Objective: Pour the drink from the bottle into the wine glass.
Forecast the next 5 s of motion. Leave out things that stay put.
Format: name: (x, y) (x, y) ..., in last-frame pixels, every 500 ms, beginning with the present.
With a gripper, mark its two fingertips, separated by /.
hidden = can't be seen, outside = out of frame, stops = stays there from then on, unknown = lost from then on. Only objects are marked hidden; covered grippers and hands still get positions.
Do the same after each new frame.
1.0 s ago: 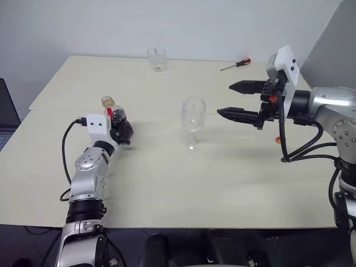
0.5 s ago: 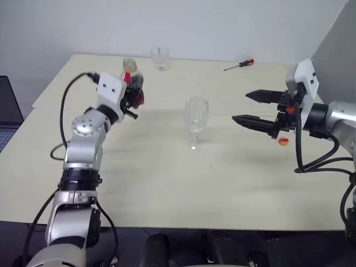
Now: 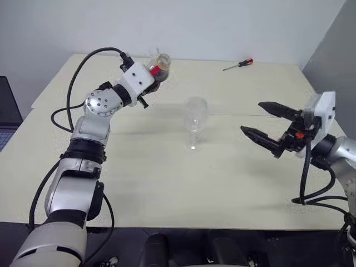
plastic bottle of dark drink: (153, 76) (165, 77) (168, 78) (170, 79) (170, 80) (171, 81) (172, 77) (173, 75) stops
left gripper: (145, 70)/(159, 81) (161, 67)/(169, 82) (166, 68)/(170, 84) (170, 69)/(170, 85) (171, 69)/(169, 86) (173, 70)/(168, 86) (175, 68)/(169, 83) (176, 66)/(169, 81) stops
right gripper: (258, 104)/(240, 127) (248, 114)/(229, 137) (246, 114)/(227, 138) (244, 115)/(225, 138) (242, 115)/(224, 138) stops

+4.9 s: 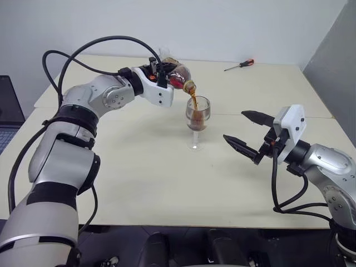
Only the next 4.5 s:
plastic bottle of dark drink: (175, 73) (175, 73) (175, 73) (157, 77) (138, 81) (129, 100) (125, 113) stops
left gripper: (177, 65)/(169, 80) (177, 65)/(169, 80) (177, 65)/(169, 79) (154, 71)/(157, 80) (130, 78)/(146, 81) (119, 99)/(137, 99) (112, 114)/(133, 114) (105, 113)/(135, 113) (97, 103)/(125, 107) (102, 81)/(126, 91)
right gripper: (241, 112)/(223, 135) (241, 114)/(223, 136) (241, 115)/(223, 137) (241, 110)/(224, 133) (241, 105)/(224, 128) (230, 108)/(215, 132) (220, 111)/(208, 137) (220, 111)/(209, 137) (224, 111)/(214, 137) (227, 108)/(217, 135)

